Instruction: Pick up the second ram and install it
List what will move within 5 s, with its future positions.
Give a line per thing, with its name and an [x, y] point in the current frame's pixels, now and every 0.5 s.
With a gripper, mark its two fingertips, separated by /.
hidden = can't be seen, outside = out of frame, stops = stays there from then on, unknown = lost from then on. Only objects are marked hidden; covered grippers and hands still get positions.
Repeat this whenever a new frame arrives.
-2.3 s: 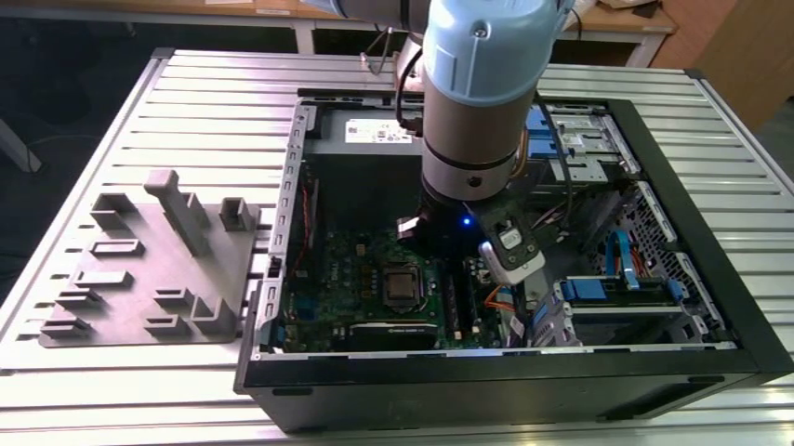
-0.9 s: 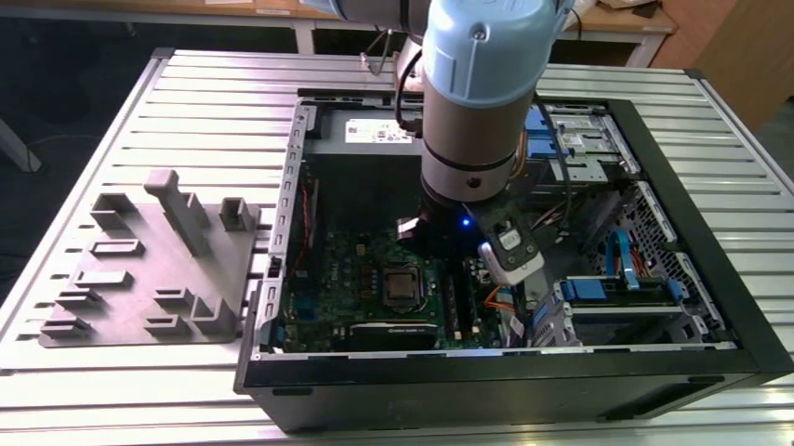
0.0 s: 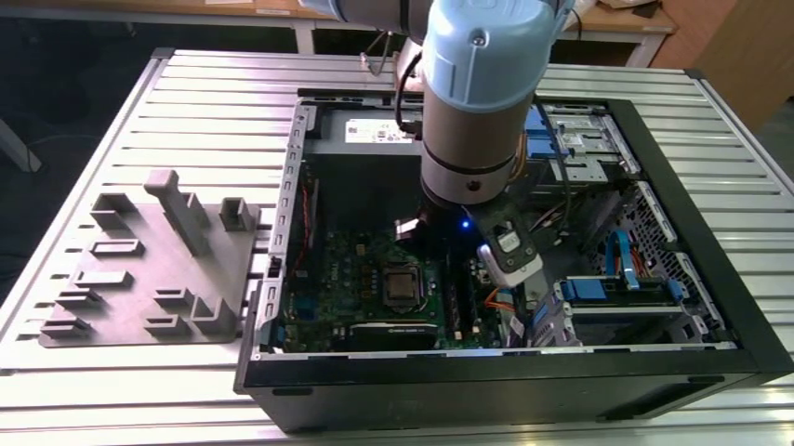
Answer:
gripper: [452, 274]/[452, 274] [457, 274]/[447, 274] [458, 268]/[448, 268] [461, 259]/[451, 259] [461, 258]/[451, 258] [458, 258]/[454, 258] [456, 258]/[456, 258] [456, 258]/[456, 258] [456, 257]/[456, 257] [456, 255]/[456, 255] [455, 251]/[455, 251]

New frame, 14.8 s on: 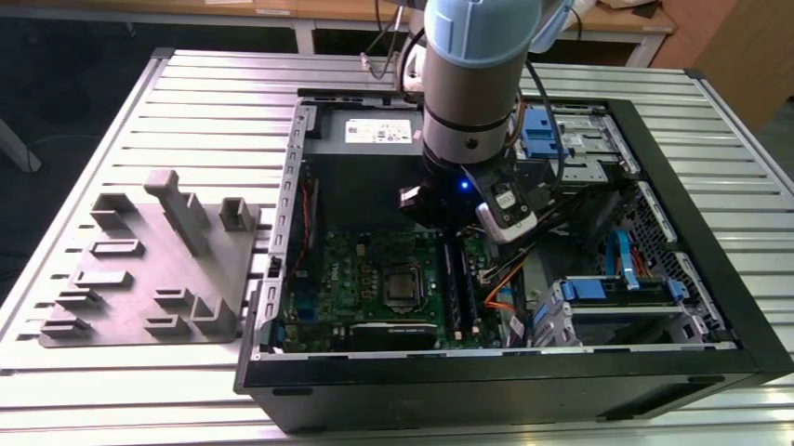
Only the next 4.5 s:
gripper: [452, 243]/[452, 243] [453, 237]/[453, 237] [454, 235]/[454, 235] [455, 240]/[455, 240] [456, 250]/[456, 250] [458, 261]/[458, 261] [460, 272]/[460, 272] [461, 280]/[461, 280] [462, 289]/[462, 289] [462, 294]/[462, 294]

